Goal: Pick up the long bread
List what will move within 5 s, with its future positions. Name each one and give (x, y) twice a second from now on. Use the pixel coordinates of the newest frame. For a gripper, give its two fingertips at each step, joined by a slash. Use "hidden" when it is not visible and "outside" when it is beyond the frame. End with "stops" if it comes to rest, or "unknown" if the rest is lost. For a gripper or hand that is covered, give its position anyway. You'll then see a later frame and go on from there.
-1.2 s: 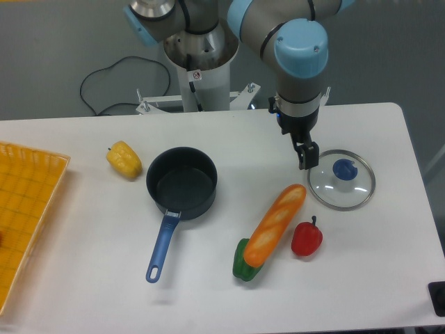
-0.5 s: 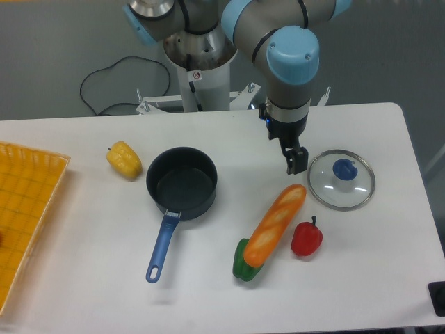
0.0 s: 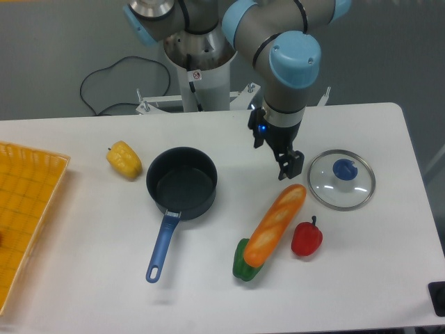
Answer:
gripper: (283, 175)/(259, 147) (274, 197)/(245, 171) (277, 219)/(245, 194) (287, 234)/(255, 209) (291, 243)/(260, 219) (290, 245)/(258, 222) (284, 249)/(253, 226) (280, 252)/(251, 229) (279, 252)/(251, 230) (275, 250)/(253, 233) (270, 247)/(259, 238)

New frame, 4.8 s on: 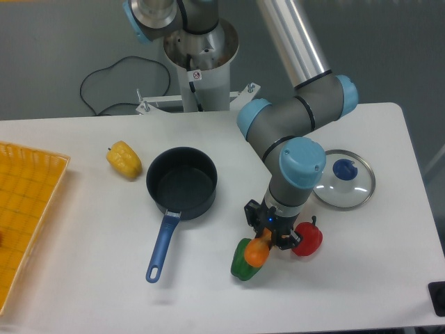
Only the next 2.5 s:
long bread loaf: (276, 226) (279, 223) (276, 205) (251, 190) (224, 175) (212, 173)
gripper: (271, 248)/(257, 237) (273, 245)/(262, 236) (270, 226)/(259, 217) (253, 201)/(242, 192) (216, 186)/(206, 176) (207, 183)/(197, 173)

